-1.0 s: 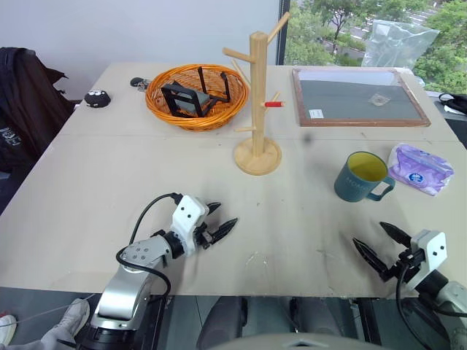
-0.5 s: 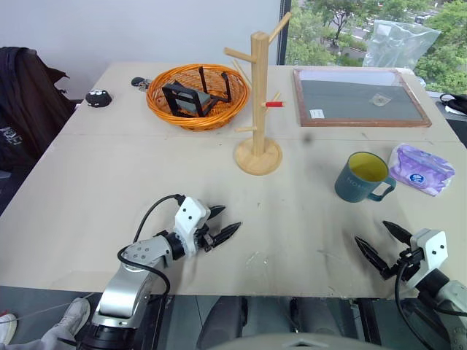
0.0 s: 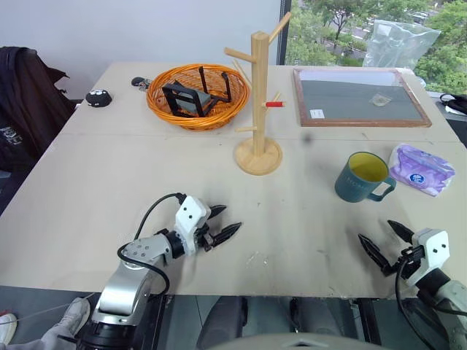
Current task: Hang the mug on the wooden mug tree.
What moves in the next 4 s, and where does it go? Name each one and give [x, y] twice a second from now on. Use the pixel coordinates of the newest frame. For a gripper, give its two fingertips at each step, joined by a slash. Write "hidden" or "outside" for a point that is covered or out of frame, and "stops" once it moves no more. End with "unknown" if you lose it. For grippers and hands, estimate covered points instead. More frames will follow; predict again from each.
teal mug with yellow interior: [363, 177] [363, 177] [363, 177] [360, 174] [357, 179] [331, 148] [297, 128] [277, 123] [275, 129]
left gripper: [227, 206]/[242, 222] [258, 189]/[269, 214] [259, 187]/[269, 212] [266, 170]/[279, 197] [261, 175]/[274, 200] [226, 151]/[244, 171] [210, 146]/[230, 165] [209, 153]/[229, 172] [209, 150]/[230, 170]
right gripper: [358, 234]/[387, 220] [384, 195]/[420, 195] [374, 197]/[408, 199] [369, 187]/[403, 188] [368, 184]/[379, 181] [345, 142]/[348, 135] [311, 114]/[311, 106] [288, 102]/[289, 91] [285, 95]/[291, 73]

